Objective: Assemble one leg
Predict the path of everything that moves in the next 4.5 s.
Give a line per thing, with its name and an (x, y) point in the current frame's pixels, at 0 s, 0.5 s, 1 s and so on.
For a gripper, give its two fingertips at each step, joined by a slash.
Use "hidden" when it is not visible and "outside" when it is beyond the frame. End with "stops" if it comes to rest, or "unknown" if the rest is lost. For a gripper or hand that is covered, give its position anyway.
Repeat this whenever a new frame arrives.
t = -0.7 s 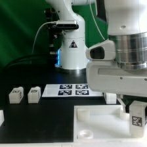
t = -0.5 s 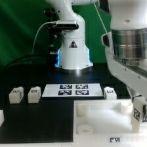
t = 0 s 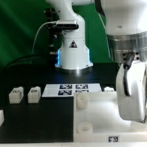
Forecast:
white table leg with marker tags: (139, 116) (138, 118) (137, 119) (137, 119) (136, 119) (136, 120) (137, 121) (137, 121) (135, 121) (135, 121)
white square tabletop: (110, 116) (107, 121) (105, 124) (105, 124) (105, 124) (105, 123) (106, 121) (106, 121) (105, 125) (105, 125)
gripper: (142, 105)/(141, 114) (139, 103)/(141, 120) (131, 102)/outside (121, 111)/outside (127, 112)/outside (127, 113)/(137, 119) (138, 113)/(137, 120) (141, 112)/(138, 119) (142, 108)/(138, 123) (145, 99)/(142, 114)

